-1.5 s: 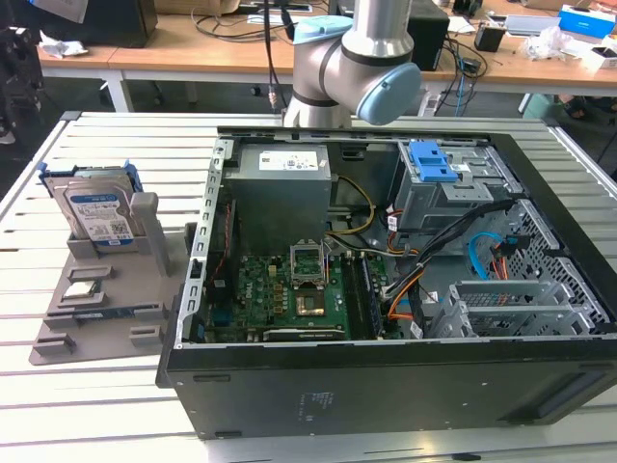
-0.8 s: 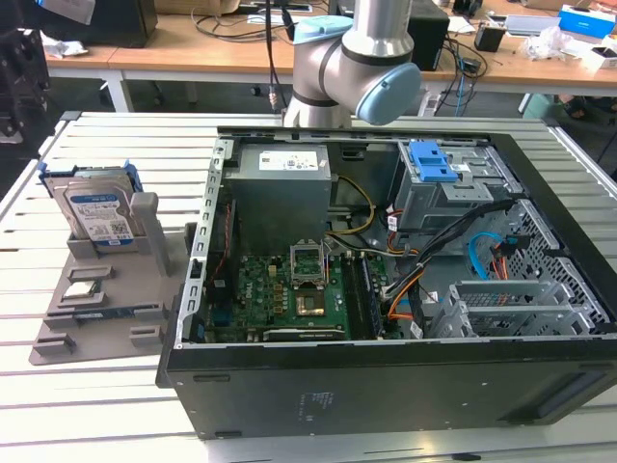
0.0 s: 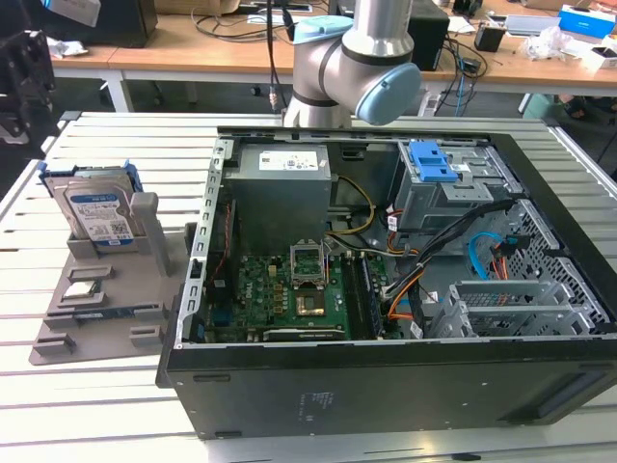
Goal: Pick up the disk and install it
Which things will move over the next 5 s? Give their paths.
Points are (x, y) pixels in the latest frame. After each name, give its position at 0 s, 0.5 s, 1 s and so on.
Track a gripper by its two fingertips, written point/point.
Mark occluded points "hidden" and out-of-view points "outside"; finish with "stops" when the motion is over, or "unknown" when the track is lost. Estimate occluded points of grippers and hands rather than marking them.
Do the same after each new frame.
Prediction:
black robot gripper: (34, 157)/(51, 133) (36, 158)/(53, 134) (37, 159)/(54, 135) (40, 161)/(56, 138) (44, 164)/(59, 142) (50, 172)/(65, 150) (59, 181)/(72, 159) (67, 186)/(81, 167) (71, 193)/(84, 175) (73, 199)/(86, 181) (75, 200)/(85, 184)

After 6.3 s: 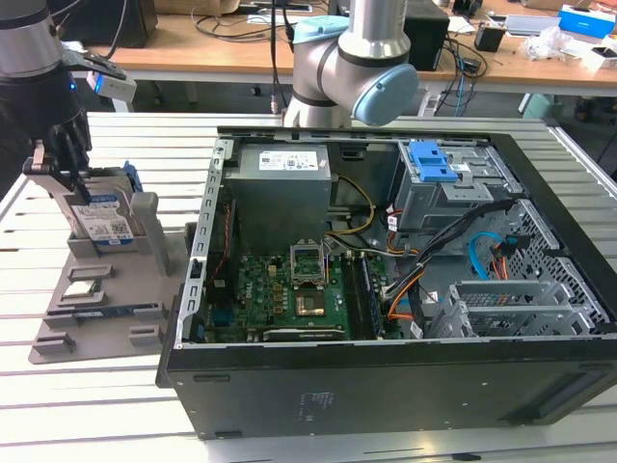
hard disk in blue caddy: (99, 209) (99, 209) (99, 208) (98, 208) (98, 205) (97, 201) (95, 196) (93, 191) (91, 185) (87, 174) (84, 163)
black robot gripper: (78, 204)/(83, 193) (78, 203)/(82, 193) (77, 203)/(82, 192) (76, 203)/(81, 192) (75, 200)/(80, 189) (74, 195)/(78, 184) (72, 190)/(77, 179) (70, 185)/(75, 174) (68, 178)/(72, 167) (63, 165)/(68, 155) (58, 153)/(64, 143)

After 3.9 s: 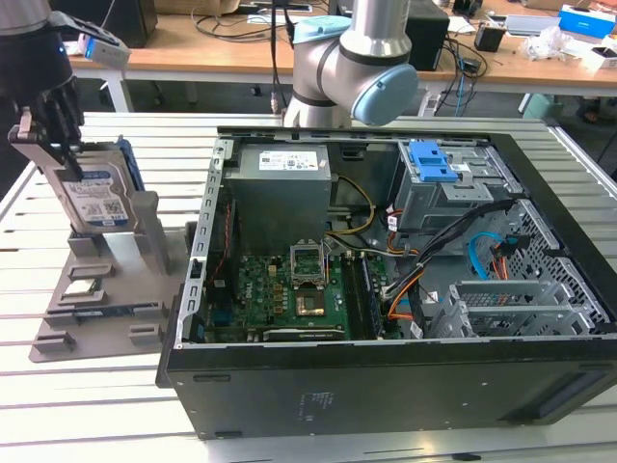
hard disk in blue caddy: (92, 187) (88, 176) (84, 165) (81, 154) (77, 143) (73, 130) (68, 117) (64, 104) (59, 92) (54, 80) (49, 68)
black robot gripper: (68, 180)/(73, 170) (64, 168)/(69, 158) (59, 156)/(65, 145) (55, 143)/(60, 133) (50, 130)/(56, 121) (43, 116)/(50, 106) (37, 101)/(44, 92) (31, 87)/(37, 78) (25, 75)/(32, 66) (19, 61)/(26, 53) (13, 48)/(20, 40)

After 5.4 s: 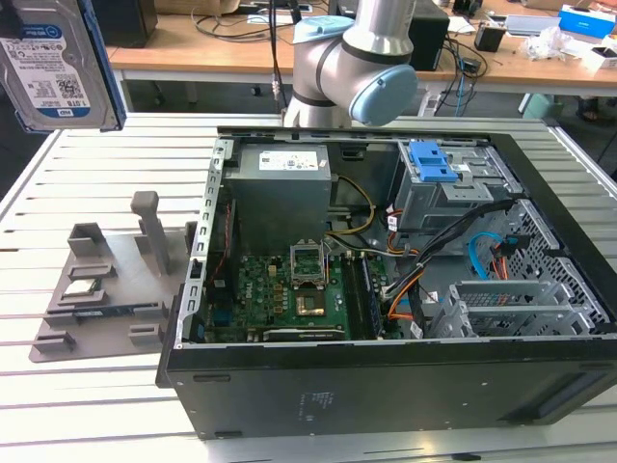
hard disk in blue caddy: (45, 59) (42, 52) (47, 51) (60, 52) (76, 53) (93, 53) (113, 53) (144, 54) (168, 55) (185, 55) (199, 56)
black robot gripper: (8, 38)/(15, 30) (4, 29)/(12, 21) (8, 29)/(16, 21) (22, 29)/(30, 22) (39, 30)/(45, 22) (58, 30)/(65, 23) (81, 31)/(87, 23) (115, 32)/(120, 24) (142, 33)/(146, 25) (160, 33)/(163, 26) (176, 34)/(178, 26)

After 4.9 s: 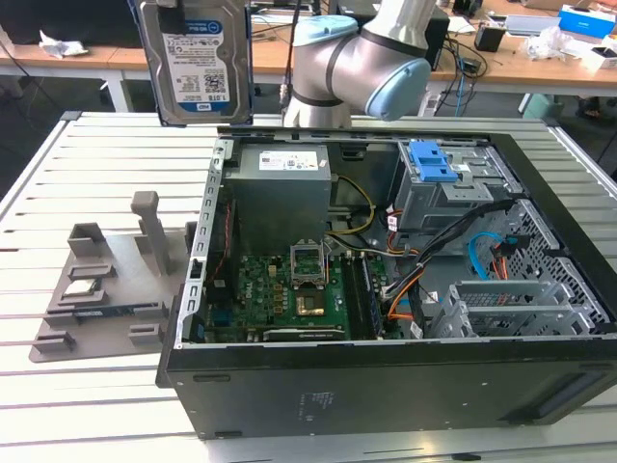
hard disk in blue caddy: (197, 56) (211, 56) (225, 56) (239, 56) (251, 56) (263, 56) (273, 56) (278, 57) (281, 58) (281, 60) (281, 65)
black robot gripper: (173, 34)/(175, 26) (188, 34)/(191, 26) (203, 34)/(206, 27) (219, 35)/(221, 27) (233, 35)/(235, 27) (245, 35)/(246, 27) (255, 35)/(256, 27) (261, 35)/(262, 28) (263, 37)/(264, 29) (263, 40)/(264, 32) (263, 44)/(264, 36)

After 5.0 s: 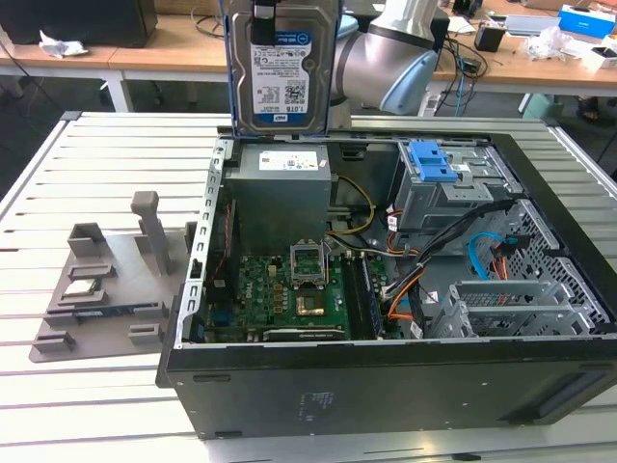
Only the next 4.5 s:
hard disk in blue caddy: (281, 65) (281, 67) (281, 69) (281, 72) (281, 75) (281, 79) (282, 84) (282, 88) (282, 93) (282, 97)
black robot gripper: (263, 44)/(264, 36) (263, 46)/(264, 38) (263, 49)/(264, 40) (262, 52)/(263, 43) (262, 55)/(263, 46) (262, 59)/(263, 50) (262, 64)/(263, 55) (262, 69)/(263, 59) (262, 73)/(262, 64) (261, 78)/(262, 68)

